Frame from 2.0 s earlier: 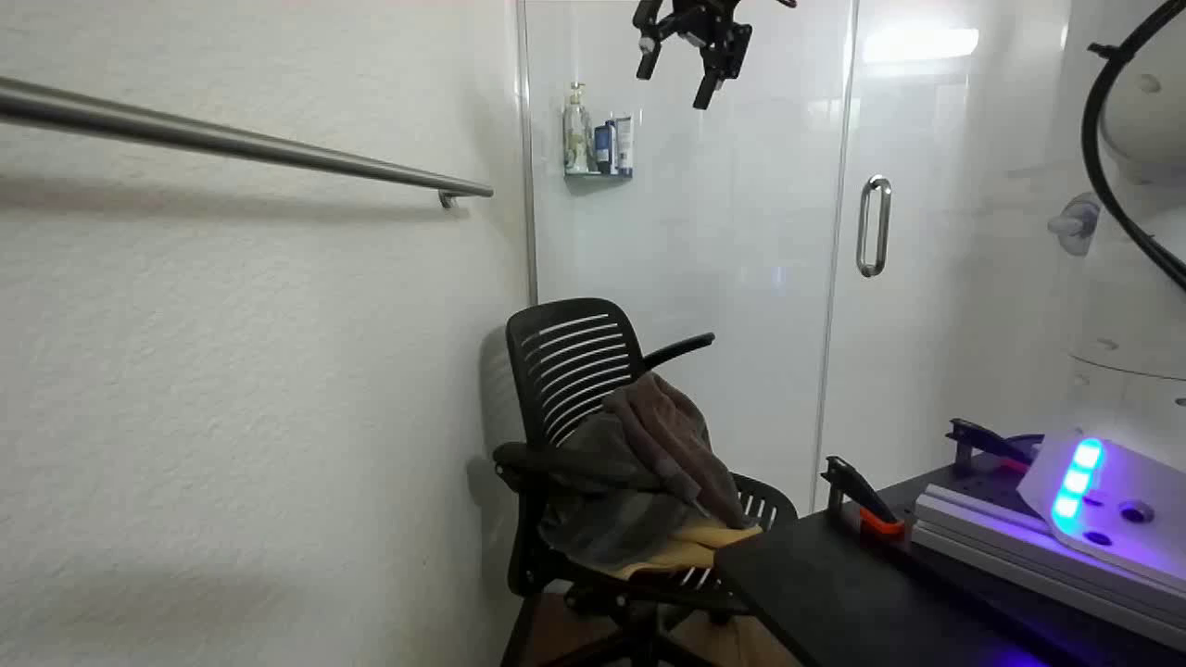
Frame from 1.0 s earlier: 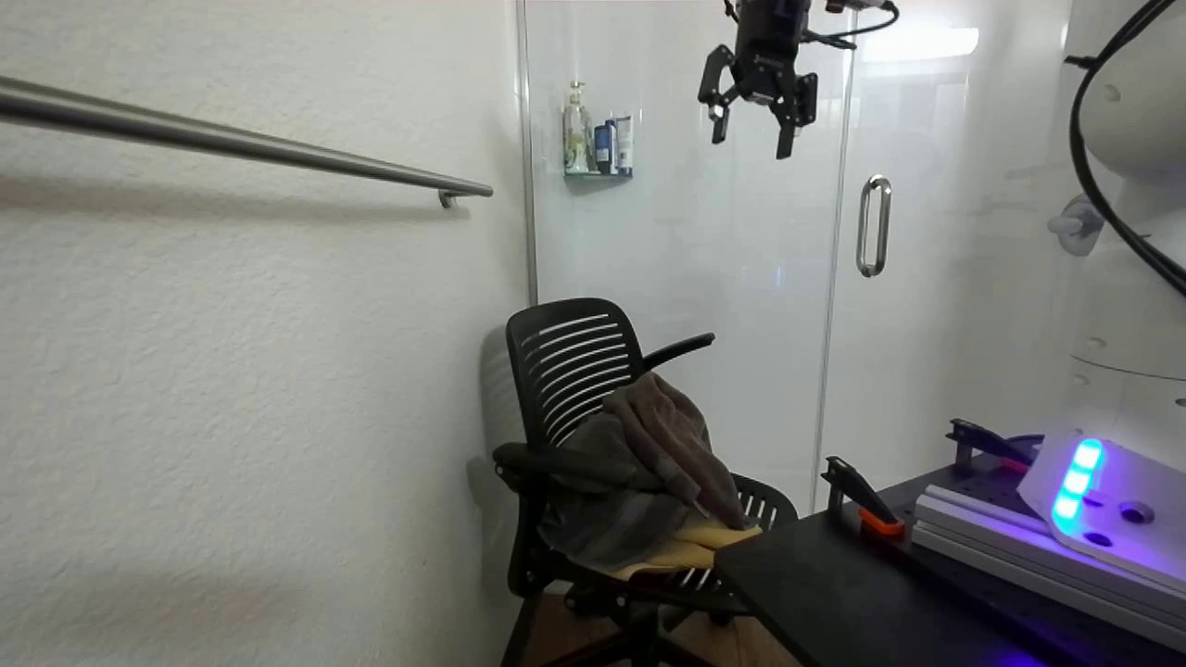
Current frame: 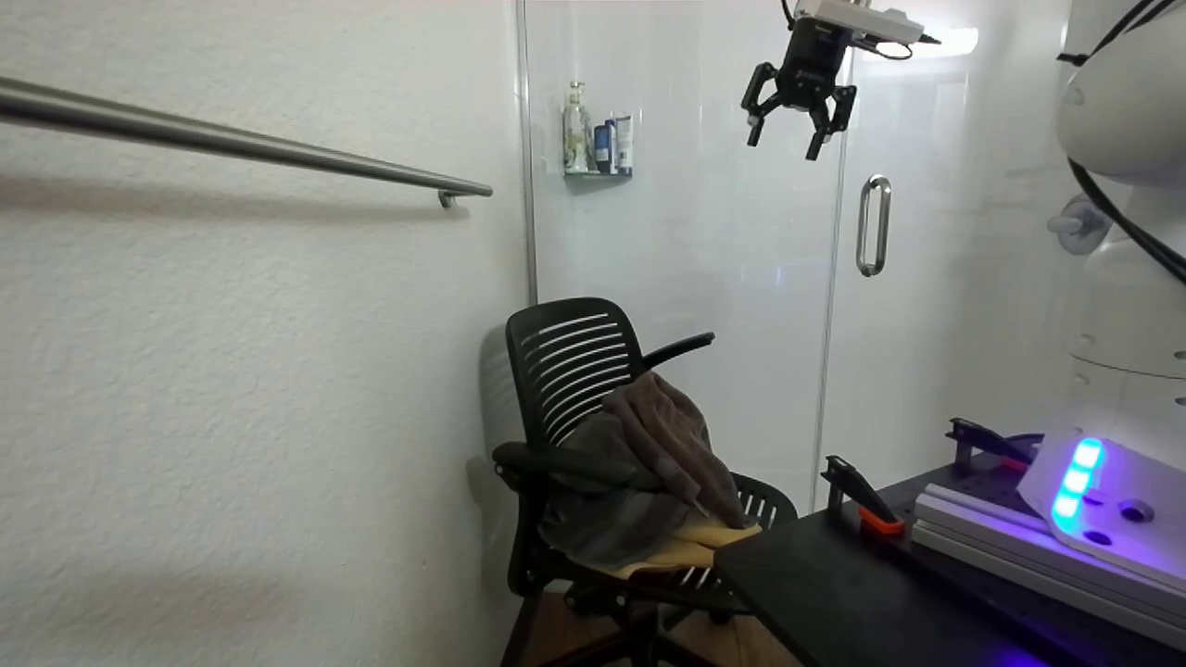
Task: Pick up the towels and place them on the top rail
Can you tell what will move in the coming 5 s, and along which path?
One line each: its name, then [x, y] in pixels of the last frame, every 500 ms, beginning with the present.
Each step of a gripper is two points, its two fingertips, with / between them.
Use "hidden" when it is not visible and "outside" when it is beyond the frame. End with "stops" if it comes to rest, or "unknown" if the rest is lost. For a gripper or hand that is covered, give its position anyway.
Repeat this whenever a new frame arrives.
gripper: [807, 160]/[755, 147] [829, 200]/[779, 181] [820, 256]/[775, 238] [784, 286]/[741, 285] [790, 298]/[746, 295] [787, 321]/[746, 319] [729, 310]/[695, 307] [733, 316]/[698, 313] [730, 346]/[699, 346] [684, 333]/[659, 340] [678, 342]/[655, 348]

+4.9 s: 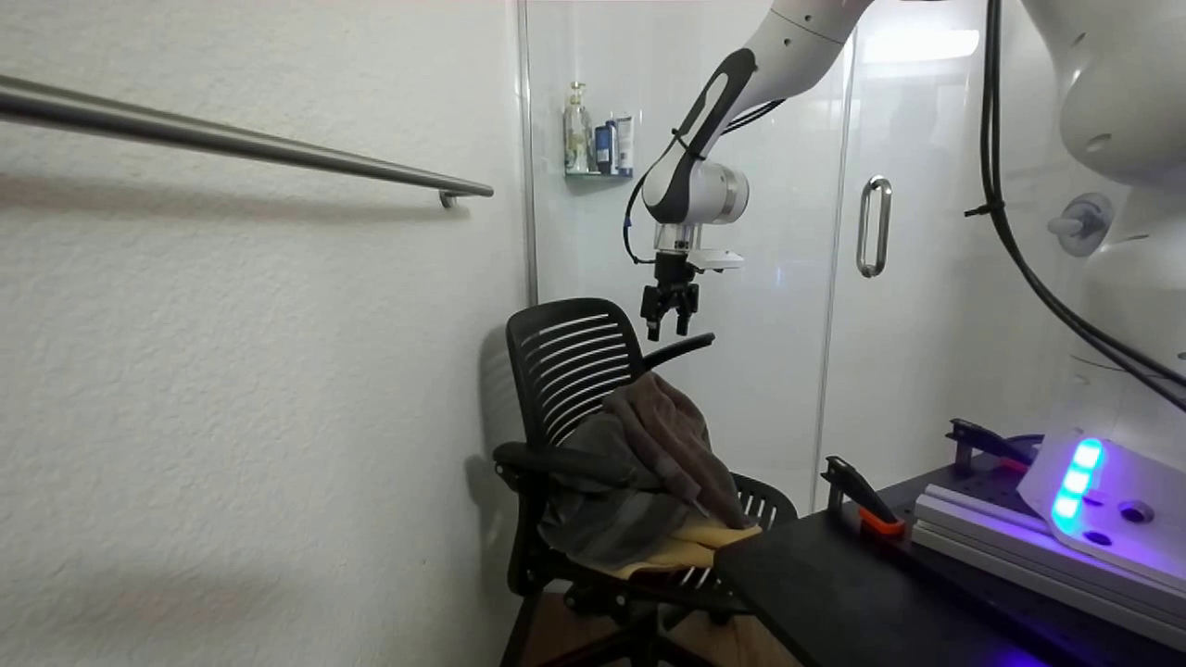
brown towel: [674, 445] [674, 445] [674, 445] [674, 445] [673, 446] [670, 442] [663, 433] [657, 423] [634, 379] [610, 302] [605, 255]
gripper: [680, 335]/[655, 341] [670, 358]/[647, 364] [669, 373]/[645, 380] [680, 386]/[652, 391] [666, 396]/[640, 401] [635, 398]/[618, 400] [630, 405]/[625, 406] [629, 390]/[628, 390] [602, 317]/[600, 317] [596, 216]/[594, 217] [599, 165]/[597, 166]

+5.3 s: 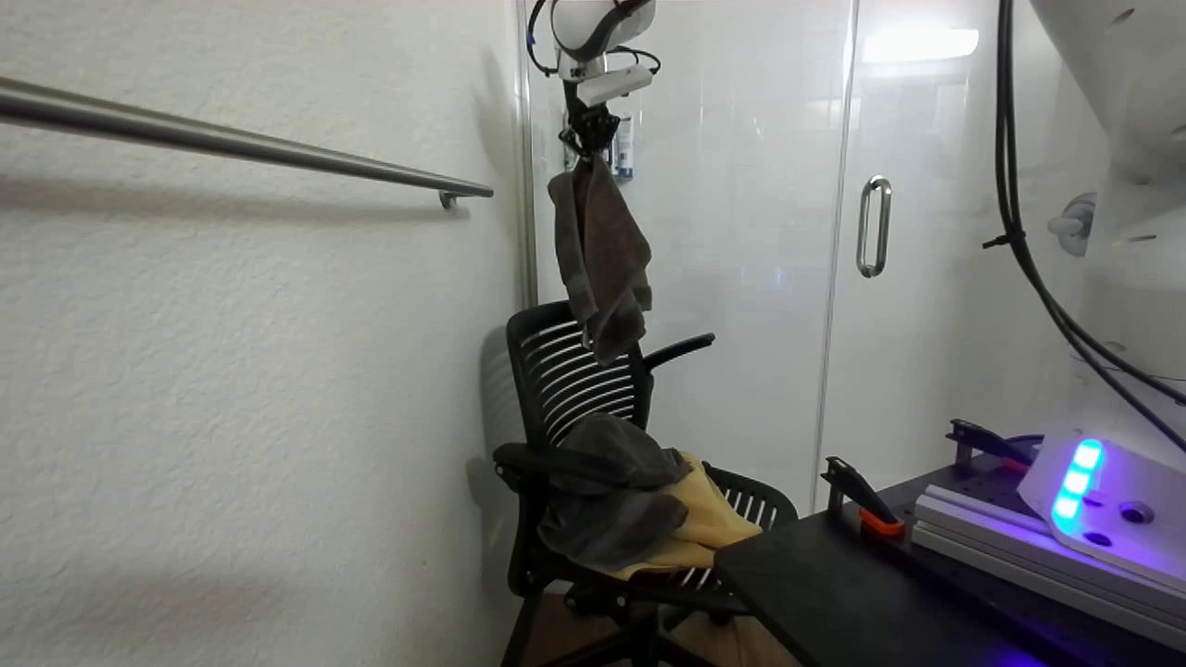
brown towel: [602, 256] [568, 258] [575, 293] [580, 319] [590, 319] [648, 377] hidden hidden hidden hidden hidden
gripper: [596, 171]/[594, 172] [567, 176]/[565, 177] [565, 223]/[564, 223] [572, 251]/[571, 252] [582, 239]/[580, 240] [604, 253]/[591, 257] [615, 252]/[590, 259] [619, 265]/[586, 268] [631, 276]/[595, 271] [645, 285]/[609, 279] [664, 350]/[627, 335]

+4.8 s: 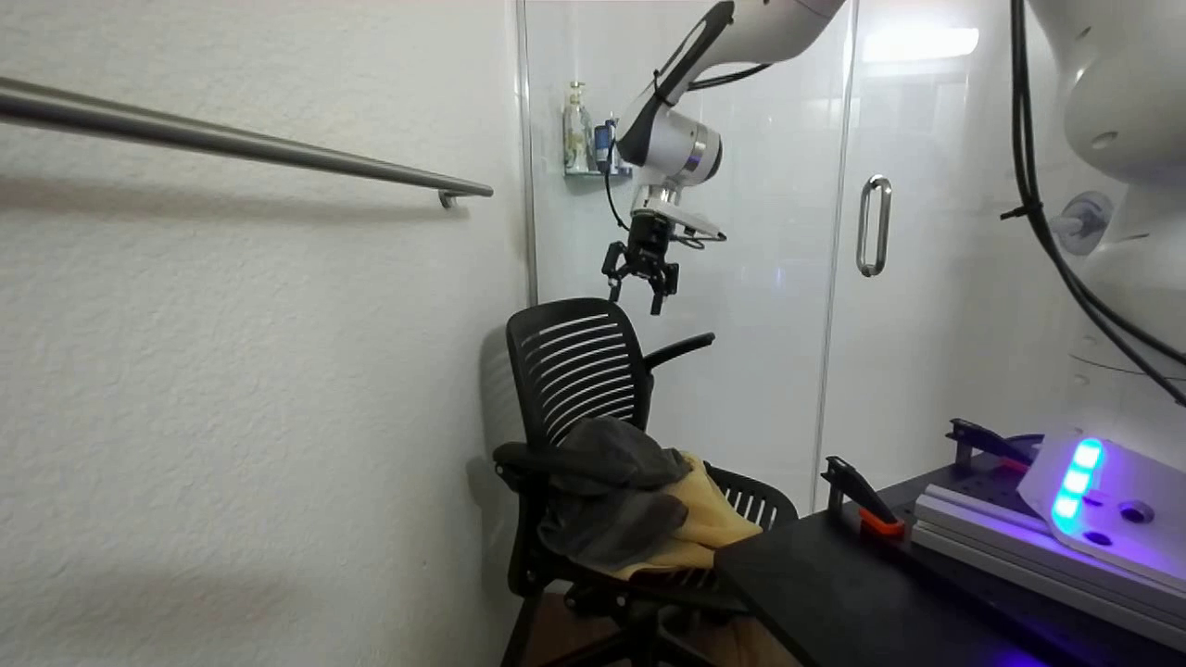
gripper: [654, 316]/[617, 305] [668, 391]/[632, 372] [657, 414]/[621, 393] [666, 433]/[629, 420] [652, 429]/[615, 423] [635, 413]/[599, 406] [614, 410]/[580, 389] [613, 421]/[580, 396] [617, 415]/[582, 389] [628, 438]/[593, 417] [617, 450]/[591, 434]

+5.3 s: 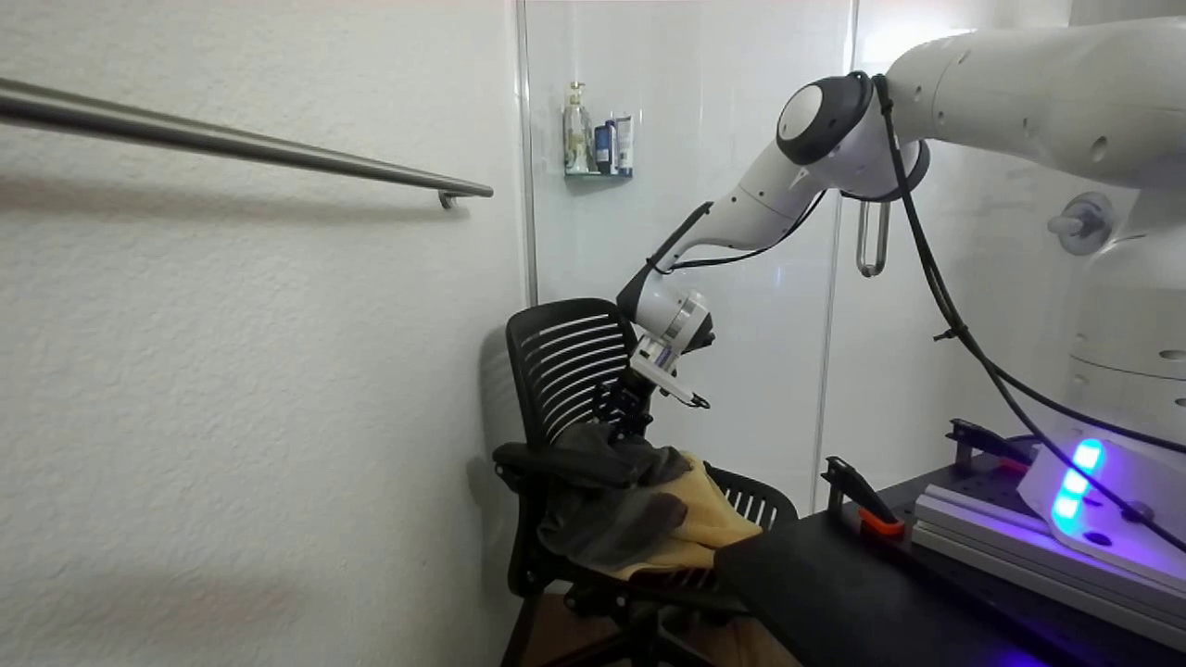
dark grey towel: [608, 493] [604, 477] [601, 462] [585, 381] [567, 290] [551, 205] [556, 200] [555, 187] [551, 171] [547, 155] [535, 161]
gripper: [610, 448]/[594, 438] [591, 423]/[589, 422] [564, 368]/[562, 367] [550, 277]/[548, 277] [543, 157]/[541, 158] [546, 107]/[545, 109] [549, 108]/[548, 110] [573, 92]/[571, 93] [553, 104]/[551, 105] [543, 76]/[540, 77] [541, 66]/[538, 65]

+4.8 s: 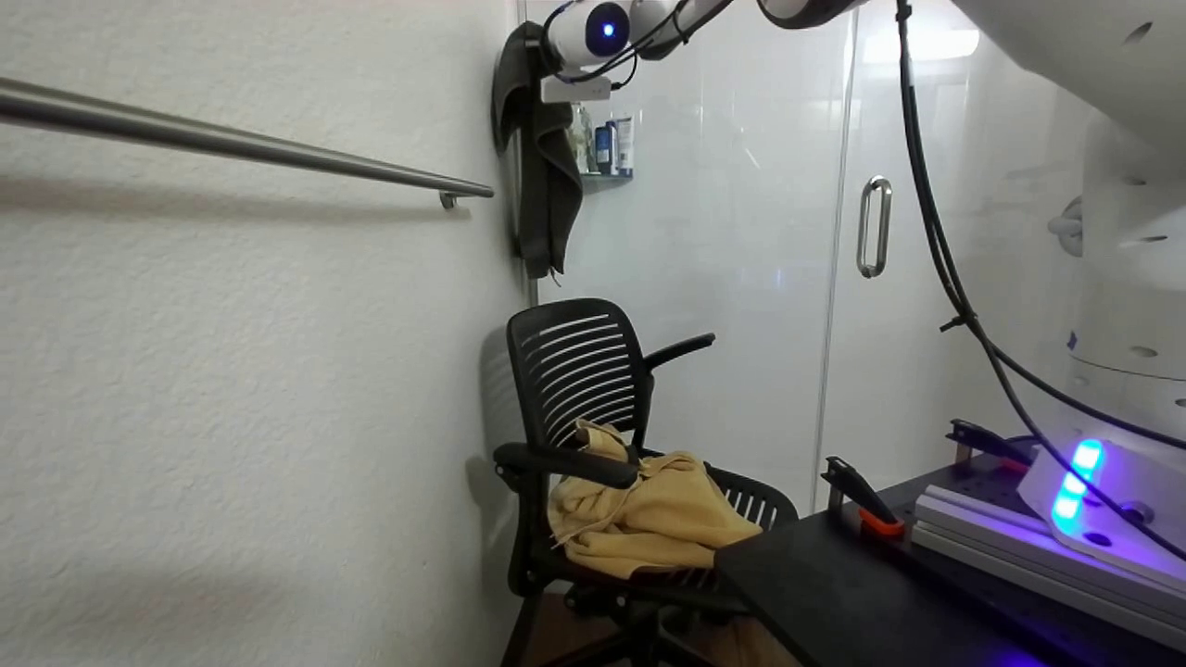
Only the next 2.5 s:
dark grey towel: [539, 143] [530, 189] [526, 237] [560, 298] [567, 319] [563, 349]
gripper: [542, 50]/[539, 50] [516, 98]/[514, 97] [533, 143]/[530, 142] [571, 212]/[569, 211] [564, 264]/[562, 263] [609, 332]/[601, 330]

